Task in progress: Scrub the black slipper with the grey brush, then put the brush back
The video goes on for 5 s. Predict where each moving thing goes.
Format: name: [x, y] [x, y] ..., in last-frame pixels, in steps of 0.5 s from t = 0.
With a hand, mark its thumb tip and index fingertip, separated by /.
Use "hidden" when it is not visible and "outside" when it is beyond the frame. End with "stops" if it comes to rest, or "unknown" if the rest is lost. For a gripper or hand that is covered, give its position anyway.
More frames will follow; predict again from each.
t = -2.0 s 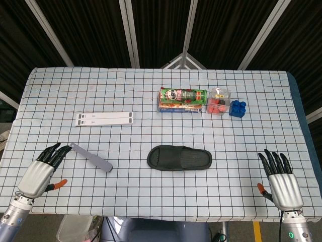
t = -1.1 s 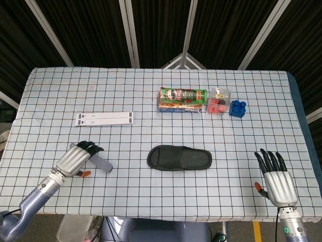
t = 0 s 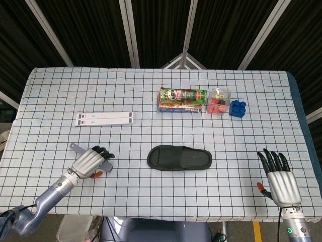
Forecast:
grey brush: [92, 158] [92, 158] [91, 159] [90, 160] [88, 161] [87, 161] [88, 155] [102, 147] [120, 140] [131, 139] [136, 140]
left robot hand: [102, 172]/[114, 157] [102, 173]/[113, 159] [103, 172]/[112, 160] [103, 171]/[110, 161] [102, 171]/[108, 162] [102, 171]/[107, 162] [104, 164]/[108, 154] [117, 155]/[121, 145] [135, 147]/[139, 137] [146, 145]/[149, 135] [151, 147]/[155, 137]
right robot hand: [258, 183]/[258, 152] [258, 183]/[258, 152] [258, 183]/[258, 153] [258, 183]/[258, 153] [258, 184]/[258, 153] [258, 184]/[258, 153] [254, 184]/[253, 154] [234, 179]/[226, 156] [201, 181]/[188, 164] [185, 184]/[170, 168] [184, 181]/[168, 165]

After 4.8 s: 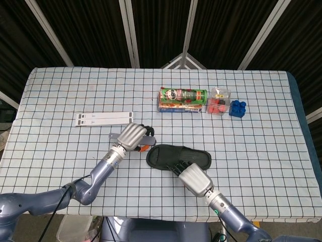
grey brush: [134, 139] [140, 141] [148, 142] [162, 145] [160, 147] [149, 148] [146, 147] [158, 146] [166, 148] [160, 147] [147, 152]
left robot hand: [149, 146]/[152, 136] [155, 148]/[159, 138] [163, 150]/[167, 140] [177, 152]/[180, 142] [176, 154]/[180, 144] [166, 155]/[170, 144] [164, 153]/[167, 143] [175, 153]/[178, 143] [183, 155]/[186, 144] [177, 153]/[180, 143] [164, 157]/[167, 147]

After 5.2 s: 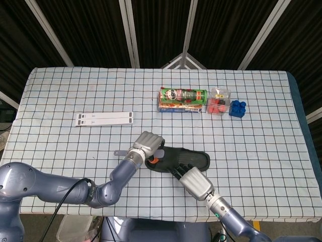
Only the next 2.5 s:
grey brush: [140, 154] [130, 150] [101, 159] [89, 160] [92, 160] [93, 160]
left robot hand: [158, 159]/[162, 148] [147, 156]/[151, 145] [118, 167]/[122, 157] [104, 167]/[109, 157] [105, 174]/[119, 149] [97, 177]/[109, 145]
right robot hand: [185, 184]/[168, 168] [188, 176]/[176, 158] [220, 172]/[209, 148] [235, 169]/[226, 146] [237, 169]/[228, 147] [250, 175]/[245, 151]

